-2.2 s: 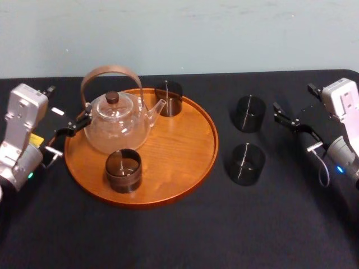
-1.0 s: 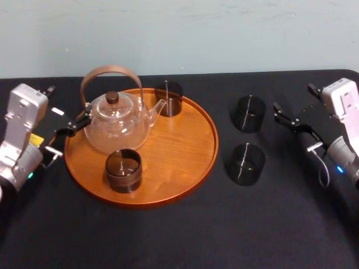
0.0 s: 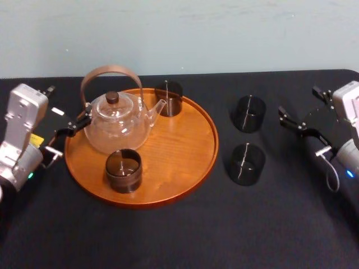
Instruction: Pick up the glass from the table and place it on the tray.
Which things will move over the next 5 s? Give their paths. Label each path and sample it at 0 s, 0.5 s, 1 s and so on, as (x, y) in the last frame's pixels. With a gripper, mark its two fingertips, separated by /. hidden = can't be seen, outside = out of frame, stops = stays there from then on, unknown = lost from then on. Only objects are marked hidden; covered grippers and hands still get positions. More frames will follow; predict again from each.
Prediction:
robot's right gripper: (282, 110)/(314, 93) (274, 128)/(306, 108) (256, 147)/(286, 124) (243, 163)/(272, 138) (243, 170)/(271, 146) (240, 179)/(267, 156) (242, 181)/(269, 159) (243, 182)/(270, 161) (245, 185)/(271, 165) (241, 178)/(267, 158) (229, 172)/(253, 153)

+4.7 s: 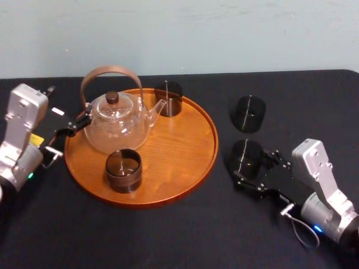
smoky glass cup: (246, 160) (242, 158) (240, 157) (238, 153) (228, 142) (206, 134) (189, 135) (177, 142) (172, 149) (168, 154) (168, 158)
robot's right gripper: (237, 174)/(263, 155) (225, 170)/(249, 151) (225, 168)/(248, 151) (223, 166)/(245, 148) (214, 153)/(237, 133) (191, 146)/(214, 124) (176, 148)/(197, 126) (163, 157)/(184, 134) (159, 164)/(179, 141) (154, 169)/(174, 146) (153, 170)/(173, 147)

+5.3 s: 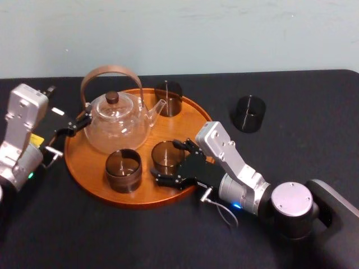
robot's right gripper: (153, 171)/(174, 146) (156, 176)/(178, 151) (165, 184)/(186, 159) (198, 181)/(221, 157) (240, 164)/(266, 144) (254, 145)/(282, 128) (257, 133)/(284, 118) (253, 129)/(280, 115) (245, 125)/(271, 111) (239, 120)/(265, 106) (237, 117)/(262, 103)

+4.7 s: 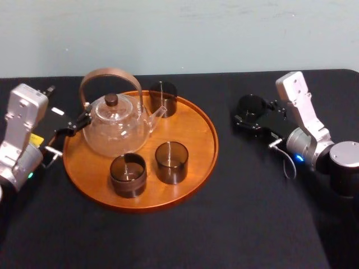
smoky glass cup: (250, 113) (251, 112) (251, 112) (251, 112) (247, 110) (244, 109) (239, 108) (238, 105) (233, 105) (224, 107) (215, 106)
robot's right gripper: (238, 119)/(263, 105) (237, 117)/(263, 103) (238, 117)/(262, 104) (238, 117)/(262, 104) (237, 118)/(261, 104) (230, 116)/(254, 101) (226, 115)/(249, 99) (225, 113)/(249, 96) (221, 114)/(244, 96) (212, 116)/(235, 98) (204, 114)/(227, 96)

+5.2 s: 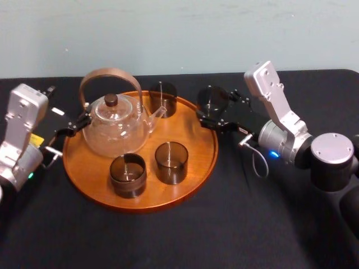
smoky glass cup: (212, 105) (202, 109) (193, 113) (188, 116) (186, 120) (186, 120) (185, 126) stops
robot's right gripper: (200, 113)/(222, 95) (190, 116)/(212, 98) (180, 121)/(202, 102) (175, 125)/(196, 106) (174, 128)/(195, 110) (174, 129)/(195, 110) (173, 130)/(196, 110) (178, 137)/(200, 117) (191, 143)/(214, 123) (224, 128)/(249, 110) (257, 106)/(286, 92)

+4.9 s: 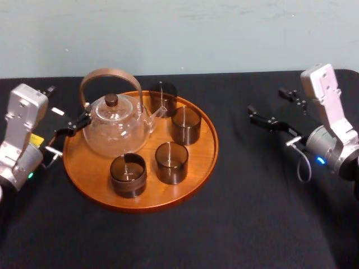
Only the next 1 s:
robot's right gripper: (251, 110)/(280, 95) (261, 102)/(291, 89) (261, 103)/(290, 89)

